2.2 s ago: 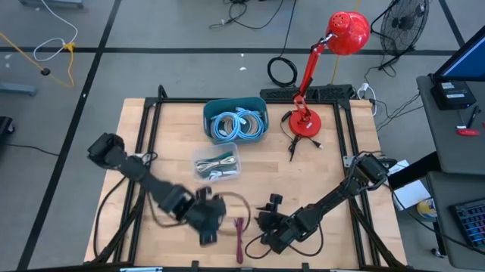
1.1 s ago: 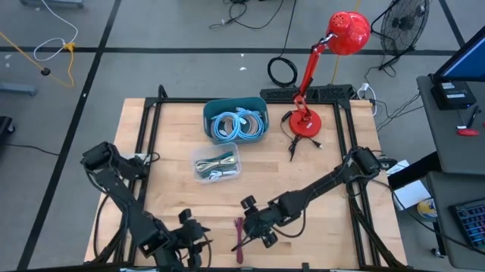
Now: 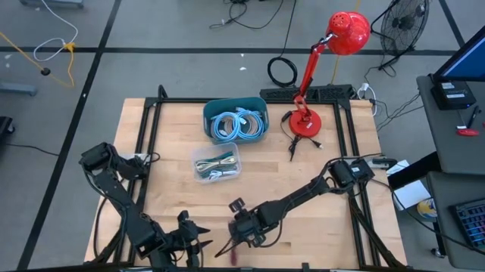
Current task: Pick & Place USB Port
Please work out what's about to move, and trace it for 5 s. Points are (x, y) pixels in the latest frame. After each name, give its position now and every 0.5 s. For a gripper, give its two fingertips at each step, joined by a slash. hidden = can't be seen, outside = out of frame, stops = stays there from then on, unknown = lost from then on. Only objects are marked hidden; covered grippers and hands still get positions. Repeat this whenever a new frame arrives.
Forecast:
maroon bundled USB cable: (235, 242) (228, 230) (223, 225) (223, 225) (223, 225) (223, 225) (222, 216) (220, 208) (219, 215) (233, 217) (227, 214)
robot's left gripper: (210, 231)/(213, 241) (210, 231)/(213, 240) (210, 230)/(212, 240) (210, 230)/(212, 240) (210, 231)/(212, 240) (210, 231)/(212, 241) (210, 241)/(211, 251) (205, 234)/(206, 245) (208, 195)/(213, 204) (195, 152)/(203, 160) (190, 170)/(191, 172)
robot's right gripper: (242, 225)/(239, 221) (241, 221)/(240, 221) (238, 231)/(238, 230) (226, 226)/(225, 216) (225, 231)/(224, 218) (226, 230)/(226, 221) (224, 212)/(224, 210) (224, 196)/(224, 195) (227, 213)/(227, 211) (238, 214)/(238, 212) (233, 211)/(233, 210)

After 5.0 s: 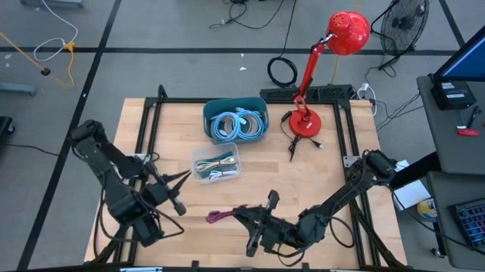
maroon bundled USB cable: (227, 214) (225, 218) (226, 223) (226, 226) (224, 226) (219, 216) (218, 213) (218, 211) (220, 204) (218, 177) (217, 170)
robot's left gripper: (190, 170)/(191, 172) (210, 200)/(211, 201) (225, 217)/(224, 220) (222, 211)/(222, 215) (222, 212)/(219, 222) (222, 209)/(217, 223) (222, 209)/(218, 222) (221, 214)/(220, 216) (224, 209)/(224, 210) (225, 176)/(225, 177) (217, 161)/(217, 162)
robot's right gripper: (233, 211)/(233, 210) (229, 215)/(230, 213) (231, 220)/(232, 217) (231, 225)/(232, 223) (230, 225)/(231, 223) (225, 214)/(226, 211) (223, 209)/(224, 207) (224, 211)/(224, 209) (230, 224)/(233, 213) (239, 220)/(245, 207) (242, 216)/(248, 205)

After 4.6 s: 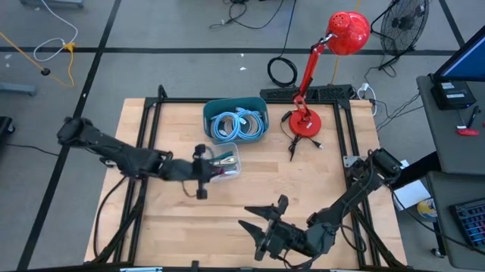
maroon bundled USB cable: (217, 171) (217, 169) (216, 168) (215, 169) (214, 170) (214, 169) (214, 169) (214, 169) (217, 168) (223, 165) (227, 163)
clear plastic box of cables: (216, 163) (216, 163) (215, 163) (214, 163) (214, 163) (214, 163) (214, 163) (214, 163) (217, 162) (223, 160) (228, 158)
robot's left gripper: (225, 170)/(225, 172) (216, 159)/(216, 160) (211, 165)/(211, 166) (217, 166)/(217, 167) (217, 170)/(217, 171) (220, 163)/(220, 169) (208, 152)/(210, 156) (178, 168)/(181, 171) (186, 173)/(186, 173) (197, 166)/(197, 166) (203, 157)/(203, 157)
robot's right gripper: (239, 220)/(245, 207) (242, 216)/(248, 204) (242, 215)/(249, 203) (243, 213)/(250, 202) (244, 212)/(250, 201) (245, 210)/(252, 199) (249, 206)/(256, 196) stops

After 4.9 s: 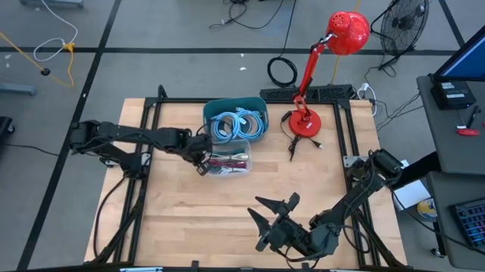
maroon bundled USB cable: (227, 163) (229, 163) (232, 164) (234, 164) (234, 164) (234, 164) (234, 164) (234, 164) (234, 164) (235, 161) (236, 159)
clear plastic box of cables: (227, 158) (230, 158) (233, 158) (236, 159) (236, 159) (236, 159) (236, 159) (236, 159) (236, 159) (237, 156) (237, 153)
robot's left gripper: (203, 158)/(203, 159) (208, 153)/(208, 153) (210, 149)/(210, 150) (206, 147)/(206, 148) (206, 165)/(206, 165) (214, 208)/(214, 208) (225, 190)/(225, 190) (219, 180)/(219, 180) (221, 179)/(221, 179) (222, 176)/(222, 176) (222, 173)/(222, 173)
robot's right gripper: (249, 207)/(256, 197) (249, 207)/(256, 197) (249, 207)/(256, 197) (252, 205)/(259, 195) (250, 205)/(250, 205) (235, 206)/(235, 206) (246, 184)/(246, 184) (247, 183)/(247, 183) (248, 177)/(248, 177) (252, 172)/(252, 172) (252, 169)/(252, 169)

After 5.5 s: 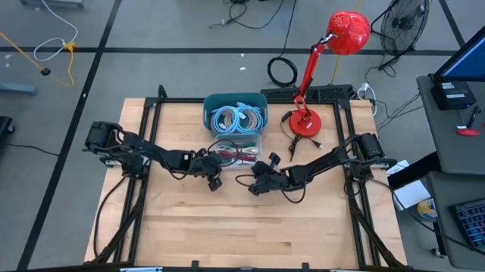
robot's left gripper: (222, 169)/(222, 170) (222, 177)/(222, 177) (222, 193)/(222, 193) (190, 163)/(190, 163) (193, 173)/(193, 173) stops
robot's right gripper: (251, 167)/(251, 167) (250, 172)/(250, 172) (240, 189)/(240, 189) (264, 167)/(264, 167) (293, 178)/(293, 178) (302, 180)/(302, 180) (306, 173)/(306, 173) (305, 166)/(305, 166) (302, 156)/(302, 156) stops

